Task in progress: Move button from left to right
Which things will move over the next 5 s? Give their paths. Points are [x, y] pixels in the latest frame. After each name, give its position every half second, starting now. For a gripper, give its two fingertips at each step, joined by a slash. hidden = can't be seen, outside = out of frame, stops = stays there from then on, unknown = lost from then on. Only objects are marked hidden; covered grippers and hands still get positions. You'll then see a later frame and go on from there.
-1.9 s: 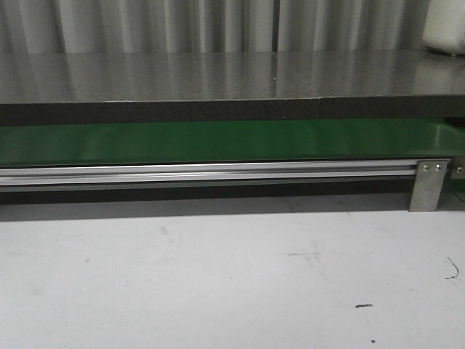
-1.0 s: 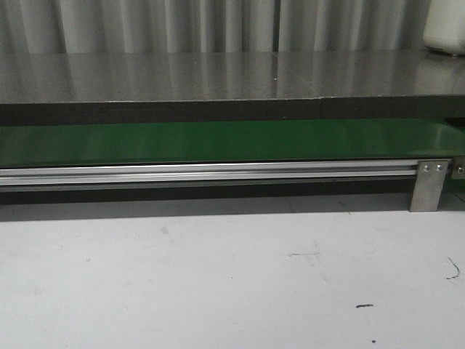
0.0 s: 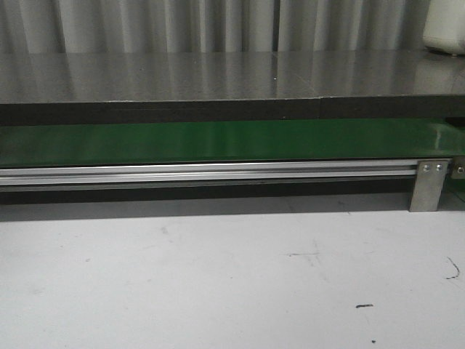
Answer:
black push button with orange cap: hidden hidden [13, 135] [42, 136] [73, 135] [106, 134] [139, 133] [173, 132] [207, 131] [241, 130] [274, 130]

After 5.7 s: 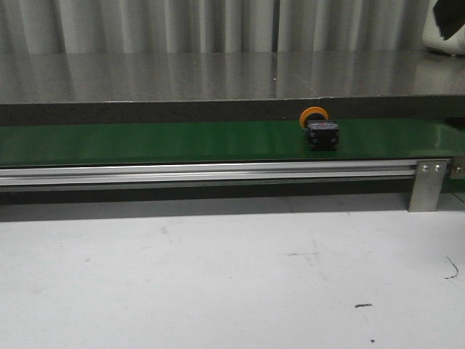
black push button with orange cap: [320, 129] [353, 127] [378, 126] [387, 125] hidden hidden hidden hidden hidden hidden hidden
right gripper: [445, 39]/[464, 25] [361, 101]/[420, 93] [358, 127]/[402, 123] [376, 132]/[402, 127] outside outside outside [393, 23]/[447, 0] outside outside outside

